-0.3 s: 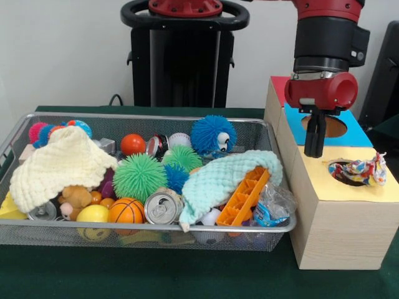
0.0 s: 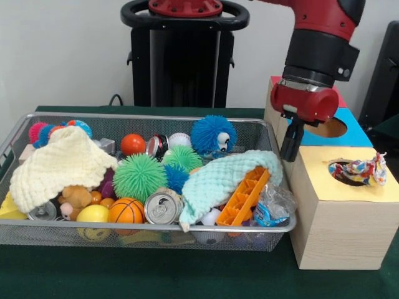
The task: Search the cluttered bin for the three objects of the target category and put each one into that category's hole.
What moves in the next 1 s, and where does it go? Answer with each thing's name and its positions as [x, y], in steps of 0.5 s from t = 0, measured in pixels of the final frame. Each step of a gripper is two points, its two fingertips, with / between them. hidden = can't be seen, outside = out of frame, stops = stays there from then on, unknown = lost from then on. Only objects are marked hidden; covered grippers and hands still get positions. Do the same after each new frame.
gripper: [282, 155]/[282, 155] [282, 132]/[282, 132] [281, 125]/[281, 125]

